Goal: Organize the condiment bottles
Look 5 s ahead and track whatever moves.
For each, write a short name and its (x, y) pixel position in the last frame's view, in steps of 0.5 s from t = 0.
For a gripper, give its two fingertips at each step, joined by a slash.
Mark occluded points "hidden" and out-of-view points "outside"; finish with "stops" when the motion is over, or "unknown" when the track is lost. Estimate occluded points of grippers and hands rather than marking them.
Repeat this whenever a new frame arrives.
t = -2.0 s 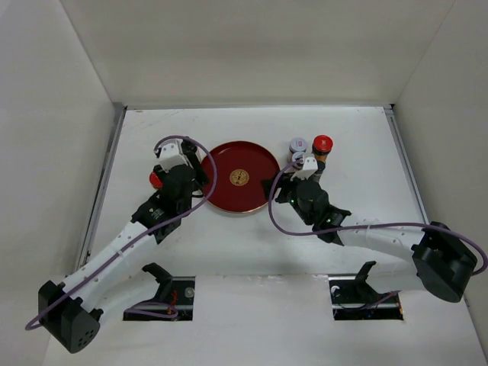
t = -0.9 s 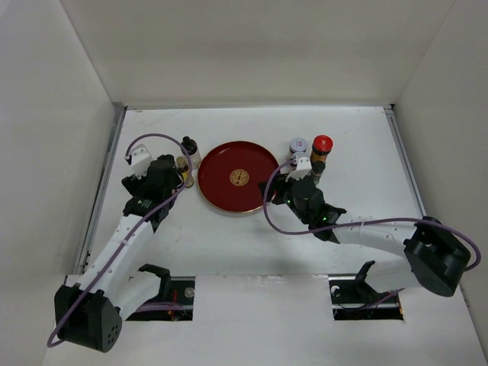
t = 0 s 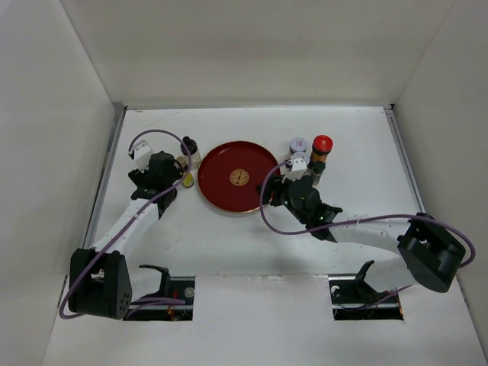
red-lidded sauce jar: hidden (170, 198) (191, 200) (214, 171) (228, 149) (230, 144) stops
small yellow-labelled bottle: (185, 173) (185, 173) hidden hidden (185, 173) (185, 173) hidden (185, 173) (185, 173) (186, 173) (195, 165)
robot's left gripper: (149, 183)/(167, 171) (150, 197)/(169, 186) (171, 199)/(192, 193) (196, 163)/(217, 159) (215, 139)/(235, 136) (217, 136)/(237, 133) (201, 121)/(222, 116) (170, 157)/(186, 150) (174, 164)/(188, 159) (175, 160)/(183, 156) (179, 158)/(188, 155)
robot's right gripper: (256, 186)/(270, 184) (256, 186)/(270, 184) (256, 186)/(270, 184) (263, 179)/(277, 177) (266, 177)/(280, 177) (266, 178)/(280, 177) (265, 179)/(279, 178) (268, 180)/(274, 180) stops

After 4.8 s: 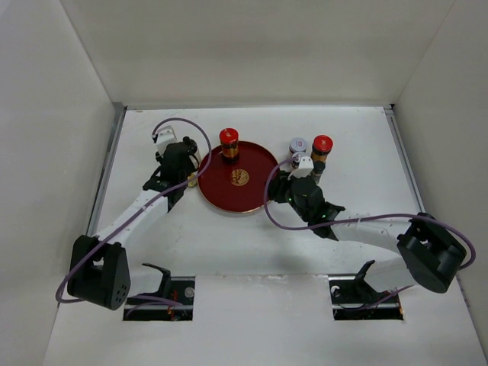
small yellow-labelled bottle: (188, 172) (202, 159) (211, 153) (216, 152) stops
black-capped white bottle: (191, 153) hidden hidden (191, 153) (191, 153) (191, 153) (191, 153) (191, 153) (188, 149) (195, 156) (207, 169)
robot's left gripper: (177, 164)/(186, 160) (187, 142)/(197, 139) (205, 136)/(214, 134) (207, 138)/(217, 136) (196, 130)/(217, 125) (178, 143)/(198, 136) (181, 150)/(199, 144) (182, 146)/(198, 141) (175, 144)/(191, 138) (181, 148)/(199, 143) (196, 163)/(214, 160)

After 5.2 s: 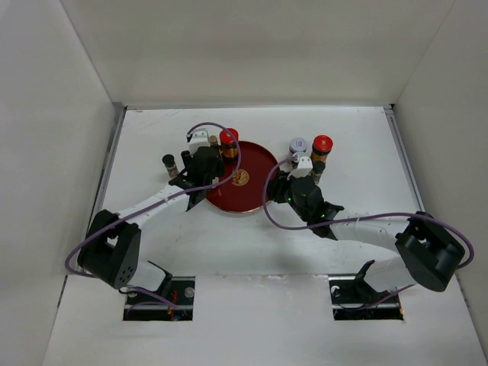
black-capped spice shaker: (171, 166) (171, 166) hidden hidden hidden (188, 184) (210, 188) stops
robot's left gripper: (199, 165)/(216, 162) (194, 166)/(217, 161) (167, 164)/(187, 154) (158, 161)/(175, 151) (162, 160)/(173, 154) (170, 169)/(182, 163) (200, 180)/(212, 178) (205, 182)/(217, 180) (200, 182)/(223, 179) (184, 174)/(201, 169) (169, 187)/(178, 180)
robot's right gripper: (265, 183)/(273, 182) (265, 183)/(273, 182) (265, 183)/(273, 182) (264, 183)/(273, 182) (264, 184)/(273, 183) (264, 184)/(273, 183) (264, 184)/(273, 183) (264, 184)/(273, 183) (263, 184)/(274, 183) (267, 183)/(270, 183) (292, 147)/(305, 149)

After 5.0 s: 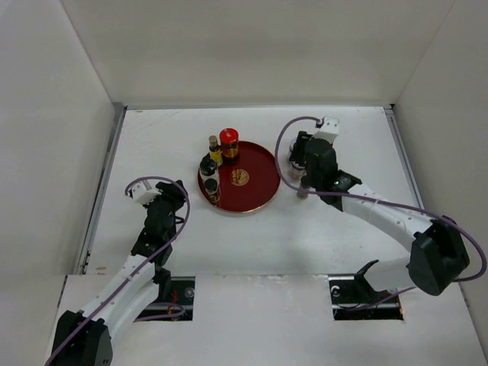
red-lidded sauce jar: hidden (321, 150) (321, 150) (321, 150) (311, 133) (261, 143) (250, 150) stops
robot's right gripper: (295, 144)/(310, 146) (316, 140)/(339, 143) (315, 143)/(335, 146) (317, 142)/(335, 145) (305, 122)/(325, 122) (246, 129)/(265, 125) (242, 144)/(260, 139) (242, 146)/(260, 142) (242, 134)/(263, 131) (291, 123)/(312, 125) (290, 139)/(310, 140)

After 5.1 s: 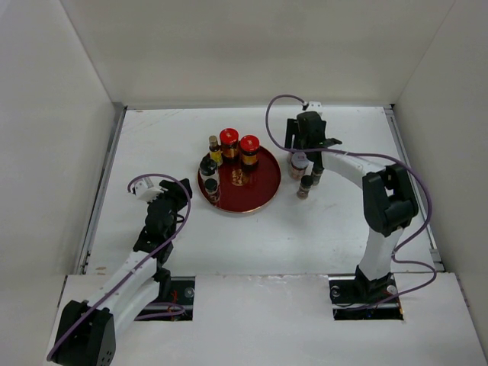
white-lidded jar: (297, 150) (295, 149) (285, 150) (259, 169) (233, 172) stops
white-lidded jar: (299, 165) (299, 165) (299, 165) (299, 165) (299, 165) (299, 165) (299, 165) (299, 165) (299, 165) (298, 164) (290, 157)
robot's right gripper: (290, 140)/(310, 141) (291, 145)/(307, 145) (279, 136)/(296, 136) (251, 170)/(268, 165) (224, 168)/(240, 162) (218, 165)/(238, 158) (248, 155)/(261, 152) (289, 154)/(312, 153) (289, 153)/(311, 153) (291, 159)/(308, 158) (288, 150)/(306, 149)

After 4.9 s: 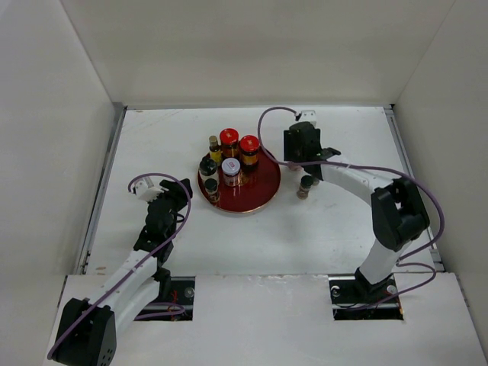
white-lidded jar: (296, 157) (270, 161) (265, 165) stops
black-capped spice shaker: (304, 187) (304, 187) (304, 187) (304, 187) (304, 187) (304, 187) (272, 186) (235, 191) stops
robot's right gripper: (289, 151)/(307, 150) (258, 155)/(275, 151) (257, 157)/(277, 153) (294, 158)/(310, 158) (296, 179)/(316, 180) (300, 179)/(312, 179) (259, 173)/(271, 171) (229, 187)/(240, 183) (230, 186)/(250, 178) (303, 154)/(324, 157) (312, 160)/(326, 163)

